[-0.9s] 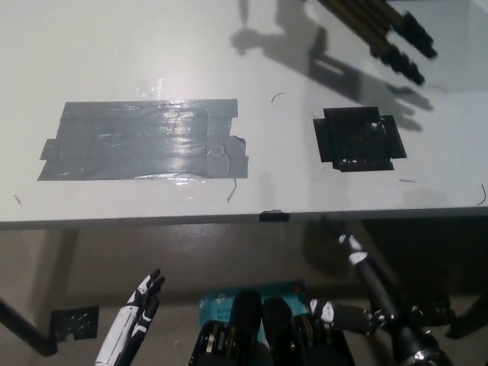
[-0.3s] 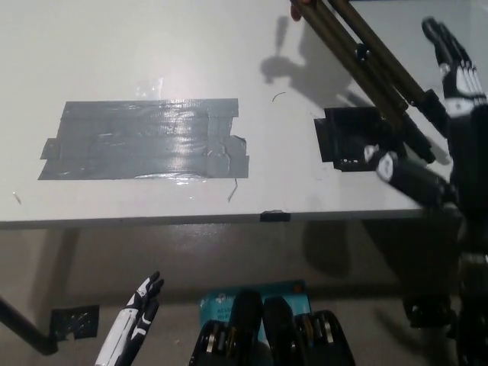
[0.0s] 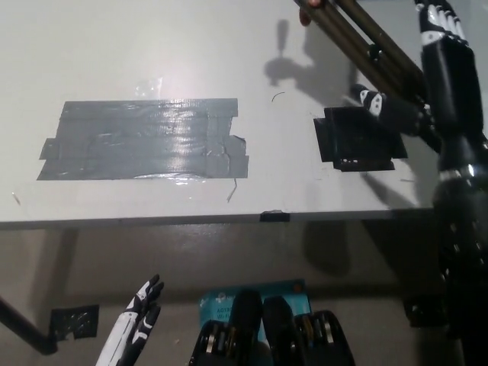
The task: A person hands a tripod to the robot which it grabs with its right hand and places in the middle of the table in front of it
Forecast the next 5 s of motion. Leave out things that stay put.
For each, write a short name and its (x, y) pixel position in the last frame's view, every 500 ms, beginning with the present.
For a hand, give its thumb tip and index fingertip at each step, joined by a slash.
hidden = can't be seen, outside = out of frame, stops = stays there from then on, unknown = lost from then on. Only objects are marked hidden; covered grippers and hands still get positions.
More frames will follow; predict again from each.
brown and black folded tripod: (361, 43) (371, 35) (381, 17) (385, 29) (380, 38) (344, 88) (354, 118) (360, 126) (359, 134) stops
left robot hand: (158, 306)/(162, 284) (159, 310)/(162, 287) (157, 300)/(163, 279) (157, 298)/(164, 274) (158, 296)/(165, 273) (158, 292)/(165, 267) (159, 287)/(165, 261) (161, 282)/(166, 256) (161, 281)/(166, 256) (162, 281)/(166, 256) (160, 284)/(165, 262)
right robot hand: (352, 88)/(416, 0) (335, 78)/(377, 0) (337, 24)/(368, 0) (348, 22)/(373, 0) (346, 34)/(376, 0) (318, 96)/(323, 48) (331, 130)/(324, 72) (331, 147)/(318, 82) (320, 142)/(301, 68) (314, 145)/(307, 36) (328, 258)/(352, 178)

